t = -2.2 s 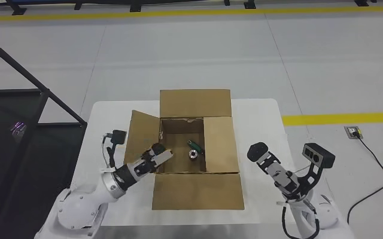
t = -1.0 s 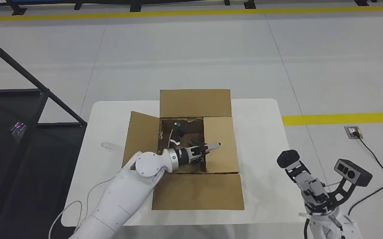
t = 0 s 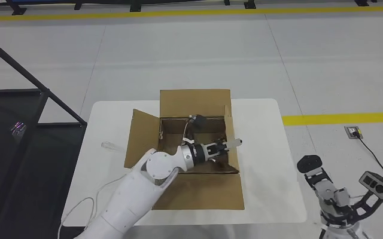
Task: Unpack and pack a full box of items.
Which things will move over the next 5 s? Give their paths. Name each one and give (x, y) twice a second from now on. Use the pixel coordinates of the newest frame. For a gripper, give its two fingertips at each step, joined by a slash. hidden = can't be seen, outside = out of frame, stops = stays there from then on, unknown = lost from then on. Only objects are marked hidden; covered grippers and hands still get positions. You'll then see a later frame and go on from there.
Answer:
robot's left gripper: (227, 144)/(241, 141) (241, 143)/(261, 139) (245, 145)/(266, 139) (243, 126)/(256, 119) (174, 111)/(172, 107) (115, 139)/(103, 135) (117, 141)/(105, 137) (107, 143)/(91, 135) (107, 144)/(91, 136) (106, 145)/(91, 137) (112, 144)/(100, 135)
robot's right gripper: (346, 195)/(305, 156) (379, 204)/(331, 167) (376, 206)/(329, 169) (377, 202)/(329, 167) (291, 170)/(277, 142) (168, 165)/(195, 138) (166, 164)/(194, 138) (179, 150)/(207, 137) (180, 161)/(207, 146) (185, 158)/(196, 152) (186, 133)/(191, 131)

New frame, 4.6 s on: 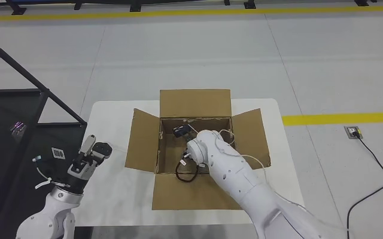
robot's left gripper: (106, 145)/(91, 137) (114, 144)/(101, 134) (115, 143)/(104, 133) (115, 143)/(104, 133) (115, 143)/(104, 133) (115, 143)/(104, 133) (115, 143)/(104, 133) (115, 143)/(104, 133) (118, 152)/(116, 139) (131, 157)/(136, 144) (134, 157)/(140, 144)
robot's right gripper: (187, 154)/(192, 151) (190, 131)/(196, 129) (246, 121)/(252, 122) (247, 135)/(254, 135) (263, 131)/(269, 133) (273, 137)/(278, 139) (270, 141)/(276, 143) (265, 139)/(279, 145) (267, 126)/(295, 141) (295, 111)/(315, 137) (274, 113)/(304, 127)

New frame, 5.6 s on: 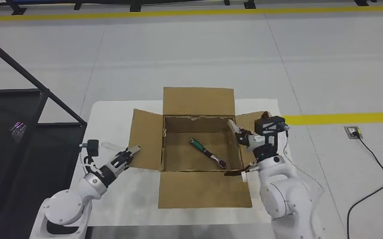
brown cardboard box: (201, 145) (199, 145) (198, 146) (195, 147) (190, 147) (191, 147) (194, 147) stops
green-handled ratchet wrench: (208, 153) (206, 153) (206, 154) (204, 154) (200, 155) (201, 155) (204, 154) stops
robot's left gripper: (139, 147)/(139, 146) (135, 148)/(136, 148) (137, 151)/(138, 150) (134, 152)/(134, 152) (126, 153)/(126, 153) (134, 153)/(135, 153) (126, 157)/(128, 146) (102, 166)/(105, 154) (110, 167)/(104, 149) (133, 169)/(136, 146) (142, 166)/(145, 141)
robot's right gripper: (225, 122)/(265, 114) (203, 131)/(239, 113) (197, 137)/(232, 117) (200, 140)/(235, 121) (192, 146)/(221, 122) (192, 147)/(220, 123) (193, 146)/(221, 122) (196, 145)/(225, 122) (198, 148)/(228, 125) stops

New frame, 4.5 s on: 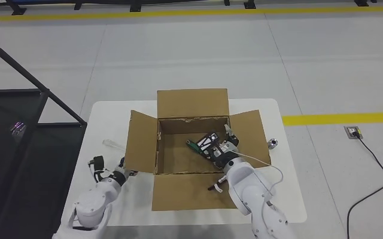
clear tape strip: (120, 149) (120, 149) (120, 149) (121, 149) (127, 141) (128, 137) (116, 144) (101, 154) (82, 155) (74, 149) (69, 143)
robot's left gripper: (133, 169)/(136, 146) (142, 166)/(145, 141) (144, 166)/(146, 141) (145, 163)/(148, 141) (147, 155)/(148, 145) (146, 149)/(146, 149) (132, 151)/(132, 151) (119, 162)/(117, 150) (108, 169)/(106, 144) (102, 163)/(115, 144) (95, 157)/(97, 142)
robot's right gripper: (199, 149)/(228, 126) (198, 148)/(227, 125) (199, 149)/(229, 126) (201, 150)/(232, 128) (202, 150)/(233, 129) (202, 150)/(233, 128) (198, 149)/(228, 126) (197, 141)/(230, 123) (192, 143)/(223, 124) (192, 144)/(223, 125) (185, 149)/(213, 128)

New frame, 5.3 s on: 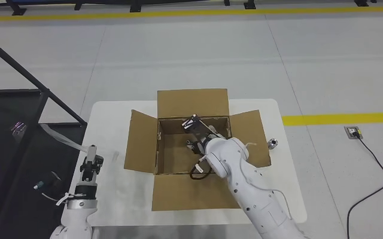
brown cardboard box: (194, 147) (194, 147) (194, 147) (194, 147) (194, 147) (194, 147) (194, 147) (194, 147) (194, 147) (188, 147) (174, 148)
green-handled ratchet wrench: (204, 154) (204, 154) (204, 154) (204, 154) (202, 151) (197, 145) (193, 139) (223, 130) (276, 119) (261, 130) (256, 131)
clear tape strip: (65, 139) (63, 136) (63, 137) (64, 137) (65, 136) (67, 135) (69, 134) (67, 134) (62, 134) (58, 136) (56, 135)
robot's left gripper: (94, 157)/(93, 146) (94, 155)/(91, 147) (93, 157)/(90, 149) (93, 157)/(91, 149) (94, 156)/(92, 148) (94, 155)/(92, 147) (97, 153)/(96, 145) (98, 154)/(98, 145) (92, 153)/(90, 144) (88, 153)/(87, 144) (87, 152)/(85, 143)
robot's right gripper: (186, 149)/(213, 129) (187, 161)/(211, 140) (195, 162)/(217, 144) (200, 161)/(211, 152) (202, 161)/(210, 155) (201, 156)/(202, 155) (191, 145)/(192, 144) (213, 134)/(215, 134) (272, 124)/(273, 124) (260, 134)/(262, 134) (252, 136)/(254, 135)

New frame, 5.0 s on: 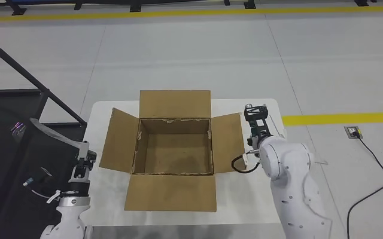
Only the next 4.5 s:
green-handled ratchet wrench: (256, 131) (262, 152) (264, 162) stops
robot's right gripper: (252, 136)/(254, 135) (263, 158)/(265, 158) (263, 167)/(264, 167) (259, 166)/(269, 165) (248, 143)/(275, 143) (242, 145)/(266, 143) (232, 148)/(246, 143) (232, 141)/(234, 141) (231, 139)/(232, 139) (246, 142)/(265, 140)

